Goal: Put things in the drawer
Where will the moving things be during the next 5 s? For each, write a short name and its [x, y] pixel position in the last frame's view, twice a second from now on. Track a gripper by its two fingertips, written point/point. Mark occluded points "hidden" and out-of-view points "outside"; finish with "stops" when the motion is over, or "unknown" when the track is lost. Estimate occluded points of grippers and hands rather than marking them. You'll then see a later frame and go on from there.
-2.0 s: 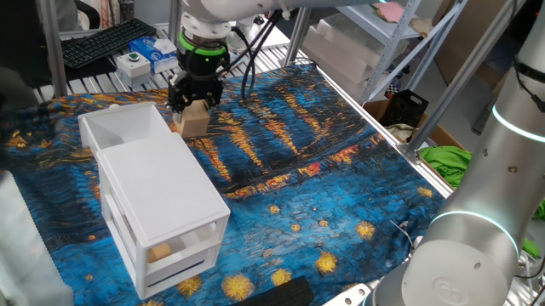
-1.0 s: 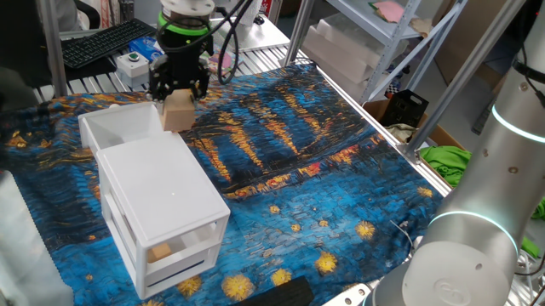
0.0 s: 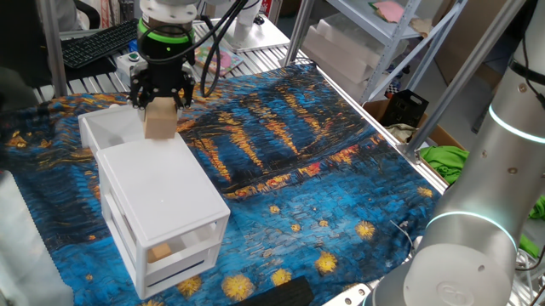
tan wooden block: [160, 118] [161, 119] [160, 118] [160, 118] [159, 118] [155, 112] [153, 108] [150, 110] stops
gripper: [146, 121]/[173, 120] [145, 120]/[172, 120] [147, 121]/[173, 121] [145, 120]/[172, 120] [142, 119]/[169, 119] [140, 110]/[166, 110] [136, 112]/[161, 112] [134, 116]/[159, 112] stops

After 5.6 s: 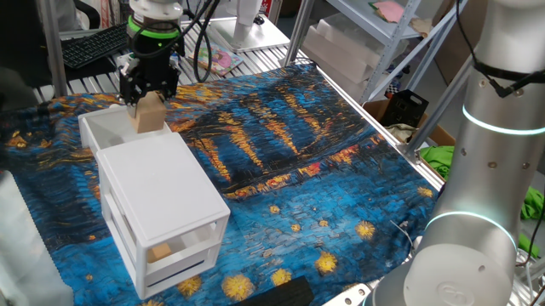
tan wooden block: [148, 113] [139, 113] [134, 115] [130, 118] [127, 122] [128, 124] [127, 126] [127, 128] stops
gripper: [135, 117]/[158, 112] [126, 117]/[151, 113] [120, 120]/[145, 116] [114, 125]/[140, 121] [113, 127]/[138, 122] [115, 129]/[139, 124] [114, 131]/[139, 126] stops

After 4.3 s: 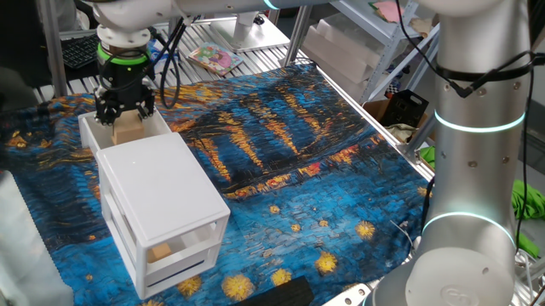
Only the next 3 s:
gripper: [115, 134]/[139, 129] [114, 134]/[139, 129] [112, 134]/[143, 128] [115, 128]/[144, 122] [131, 120]/[148, 117] [145, 115]/[162, 112] [166, 114]/[181, 110]

